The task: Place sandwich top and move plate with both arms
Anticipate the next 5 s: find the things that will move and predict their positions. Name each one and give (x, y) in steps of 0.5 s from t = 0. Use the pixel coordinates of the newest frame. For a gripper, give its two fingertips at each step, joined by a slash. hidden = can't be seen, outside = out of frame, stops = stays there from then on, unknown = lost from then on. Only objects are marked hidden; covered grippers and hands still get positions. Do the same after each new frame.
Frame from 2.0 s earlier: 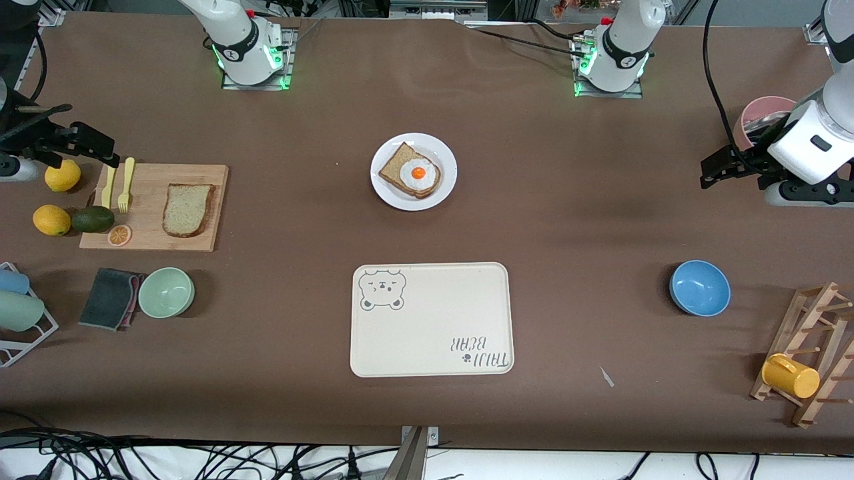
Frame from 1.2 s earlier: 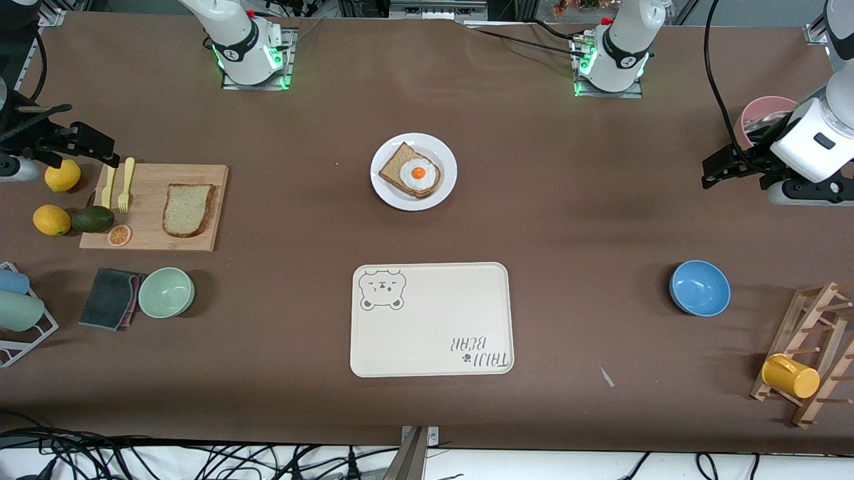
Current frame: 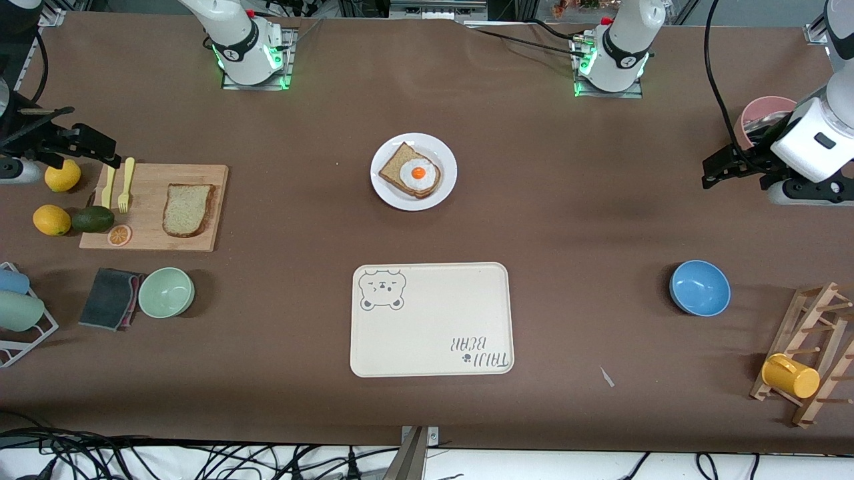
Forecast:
robot's right gripper: (63, 164)/(116, 163) (89, 166)/(138, 165) (133, 202)/(175, 201) (167, 219)/(197, 222) (183, 222)/(206, 226) (186, 222)/(208, 226) (187, 222)/(208, 225) (193, 223)/(199, 224) (194, 223)/(199, 223) stops

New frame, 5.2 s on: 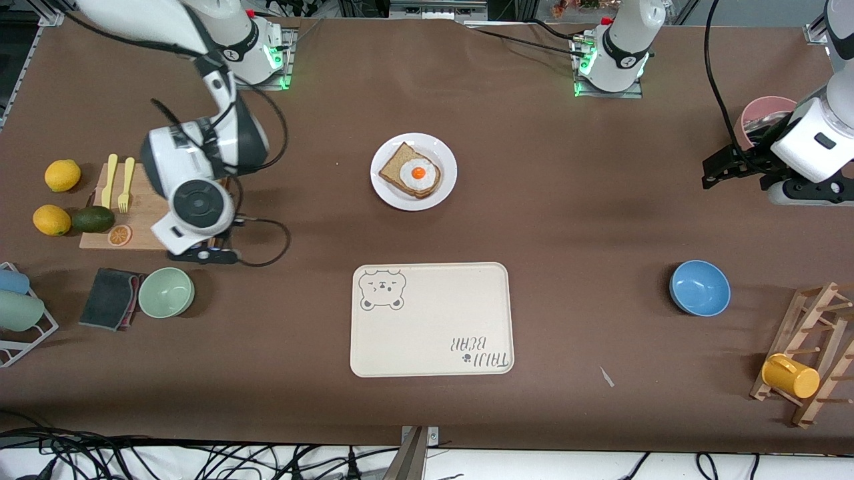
robot's left gripper: (705, 183)/(759, 185) (705, 183)/(759, 185) (705, 183)/(759, 185) (705, 183)/(759, 185) (705, 183)/(759, 185) (705, 184)/(758, 185) (705, 185)/(758, 186) (704, 187)/(757, 188) (693, 196)/(744, 197) (661, 206)/(700, 206) (616, 211)/(644, 213)
robot's right gripper: (211, 220)/(214, 220) (317, 196)/(320, 196) (398, 179)/(401, 180) (421, 172)/(423, 172) (424, 173)/(426, 173) (419, 172)/(438, 175) (387, 184)/(424, 190) (301, 206)/(344, 207) (196, 214)/(242, 211) (135, 199)/(183, 197) (124, 192)/(172, 189)

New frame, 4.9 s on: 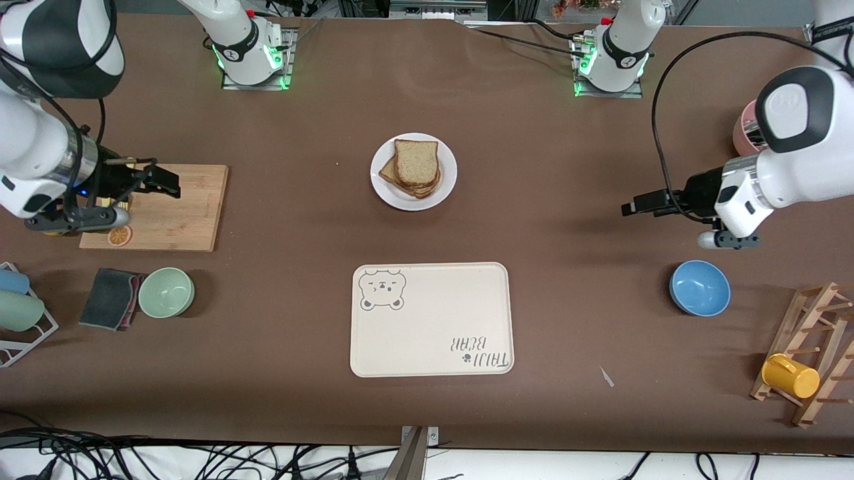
robot's left gripper: (622, 210)/(650, 212) (569, 208)/(591, 211) (532, 211)/(551, 215) (506, 204)/(524, 207) (484, 193)/(501, 197) (462, 181)/(479, 186) (450, 170)/(467, 177) (443, 172)/(459, 177) (442, 177)/(453, 180) stops
robot's right gripper: (127, 195)/(174, 192) (87, 160)/(139, 159) (73, 153)/(125, 152) stops

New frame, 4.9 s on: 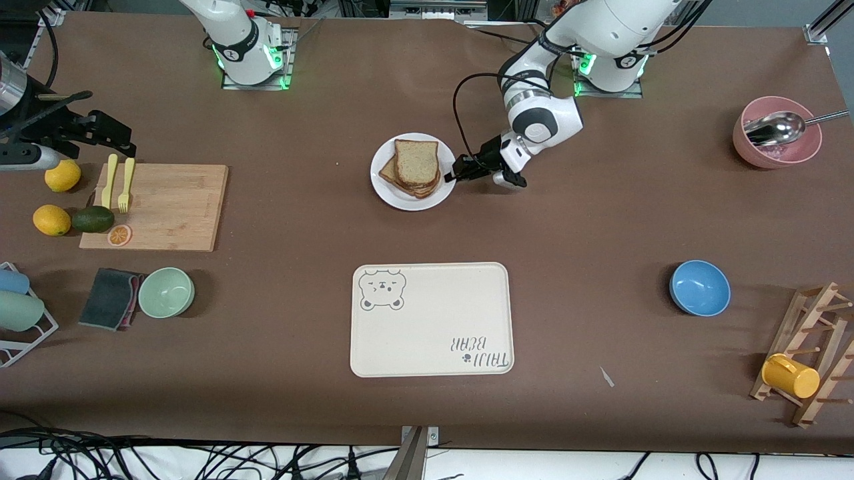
plain bread slice: (416, 163) (413, 165) (411, 168) (408, 179) (408, 194) (420, 235) (431, 281) (433, 305) (432, 309) stops
white round plate: (414, 172) (411, 173) (410, 175) (408, 187) (409, 203) (420, 245) (432, 292) (435, 314) (434, 317) (435, 322) (436, 323)
bread slice with fried egg: (411, 171) (408, 173) (407, 176) (406, 187) (405, 203) (416, 245) (428, 292) (431, 314) (430, 317) stops
robot's left gripper: (446, 180)/(450, 181) (445, 180)/(446, 181) (444, 182)/(445, 182) (445, 190)/(446, 191) (447, 205)/(448, 205) (459, 240)/(460, 240) (474, 289)/(475, 289) (471, 309)/(472, 309) (470, 311)/(471, 311) (471, 316)/(475, 316) (476, 321)/(483, 322)

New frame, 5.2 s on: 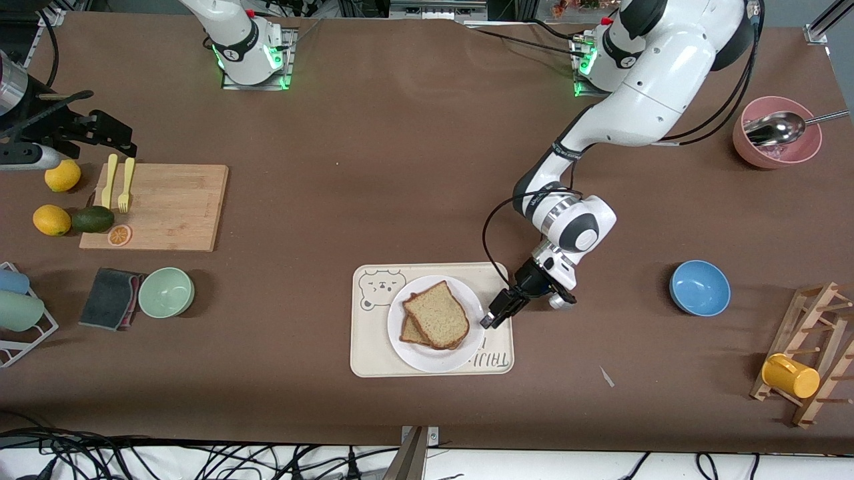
robot's left gripper: (483, 326)/(491, 326) (494, 327)/(509, 325) (501, 330)/(515, 327) (509, 334)/(522, 328) (537, 335)/(554, 328) (575, 330)/(598, 328) (613, 308)/(644, 308) (664, 278)/(704, 277) (689, 236)/(733, 236) (726, 203)/(777, 203) (736, 193)/(788, 193)

